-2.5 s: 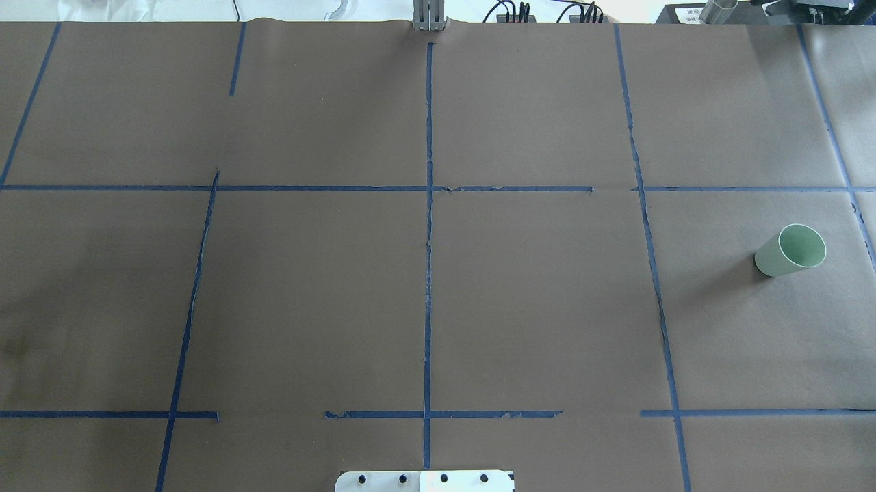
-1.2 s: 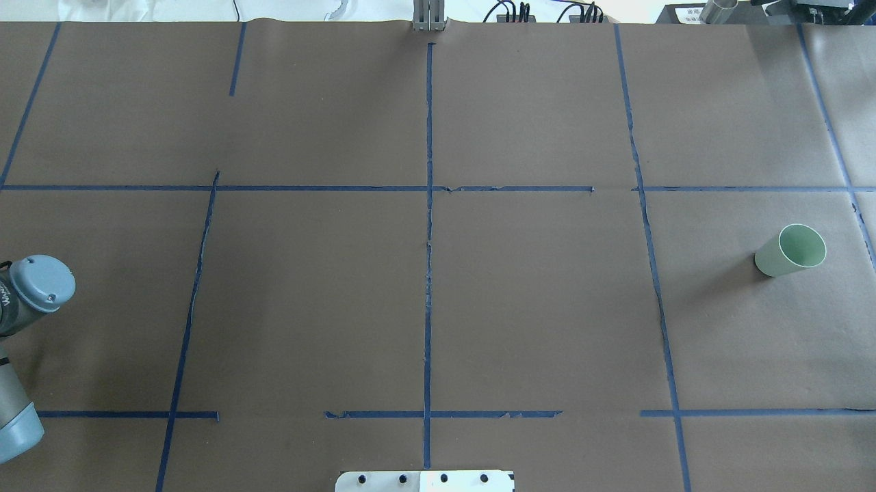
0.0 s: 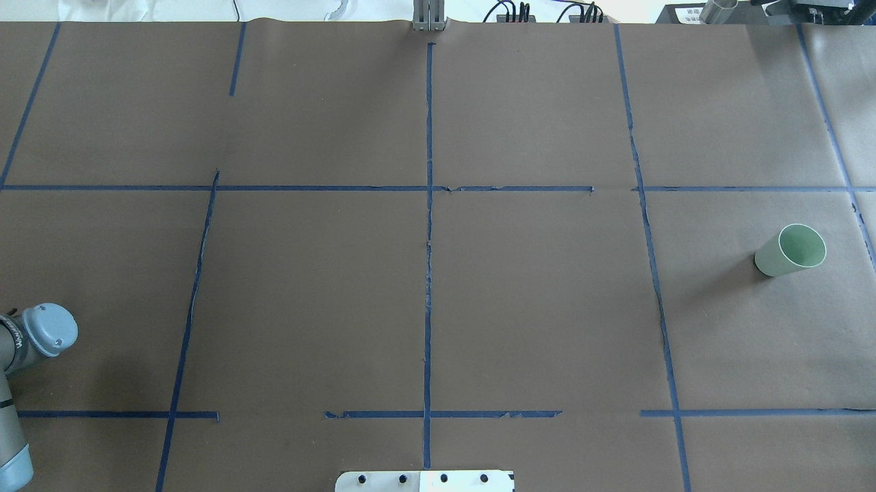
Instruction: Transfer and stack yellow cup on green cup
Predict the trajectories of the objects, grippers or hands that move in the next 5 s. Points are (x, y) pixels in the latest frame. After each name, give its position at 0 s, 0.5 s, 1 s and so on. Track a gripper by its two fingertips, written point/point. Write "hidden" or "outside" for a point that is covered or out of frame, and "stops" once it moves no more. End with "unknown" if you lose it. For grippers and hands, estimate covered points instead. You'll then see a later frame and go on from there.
yellow cup: hidden hidden hidden hidden hidden hidden hidden (71, 152) (194, 129) (287, 151) (356, 193)
robot's left gripper: outside outside outside outside outside outside outside (64, 161)/(103, 147) (183, 126)/(223, 128) (293, 158)/(328, 170) (381, 199)/(410, 223)
robot's right gripper: outside outside outside outside outside (871, 243)/outside (848, 235)/outside (791, 211)/(829, 194) (675, 183)/(718, 172) (571, 181)/(620, 176) (501, 191)/(554, 192)

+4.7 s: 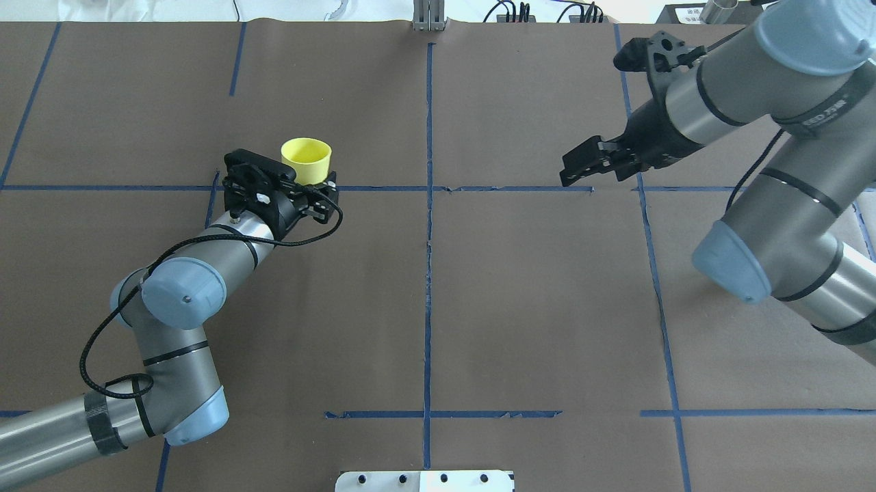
yellow cup: (307, 161) (380, 208) (413, 243) (424, 268) (433, 288) (438, 295) (442, 296) (446, 297) (447, 297) (448, 297) (454, 297)
robot's left gripper: (327, 172)/(359, 188) (395, 209)/(423, 235) (415, 239)/(441, 267) (427, 270)/(454, 301) (433, 280)/(461, 311) (435, 281)/(463, 313) (439, 281)/(466, 313) (447, 285)/(475, 317) stops
robot's right gripper: (542, 183)/(594, 180) (485, 194)/(540, 197) (461, 208)/(516, 213) (452, 237)/(507, 242) (445, 264)/(499, 267) (441, 284)/(495, 285) (442, 292)/(489, 292) (449, 295)/(474, 295) (459, 297)/(464, 297) (462, 299)/(466, 299) (471, 301)/(474, 301)

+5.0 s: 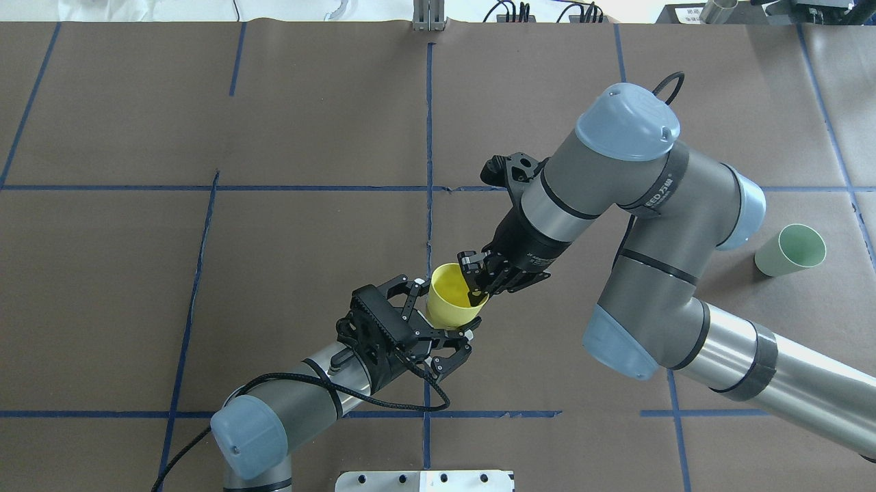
yellow cup: (454, 297) (479, 254) (568, 182) (676, 172) (780, 179) (828, 198) (825, 212) (820, 221) (815, 229) (805, 241) (801, 246)
robot's left gripper: (443, 281)/(479, 319) (443, 280)/(479, 319) (442, 272)/(483, 311) (428, 256)/(475, 293) (394, 230)/(441, 254) (346, 197)/(392, 206) (303, 184)/(349, 186) (299, 183)/(346, 185) (300, 183)/(346, 184) (293, 181)/(339, 183) (213, 164)/(258, 172)
robot's right gripper: (471, 301)/(474, 301) (500, 253)/(503, 254) (584, 190)/(586, 191) (687, 179)/(689, 180) (809, 186)/(811, 187) (849, 207)/(852, 207) (847, 218)/(850, 218) (843, 224)/(845, 224) (840, 229)/(842, 230) (827, 229)/(859, 235) (825, 215)/outside

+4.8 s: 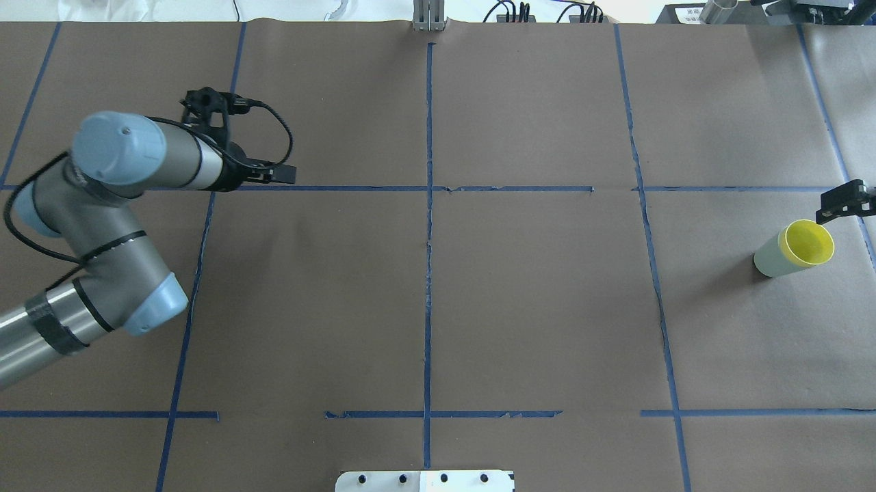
robot's left gripper: (249, 171)/(294, 176) (131, 135)/(174, 147) outside/(14, 100) outside outside outside outside outside outside stops
robot's right gripper: (820, 221)/outside (853, 203)/outside outside outside outside outside outside outside stops

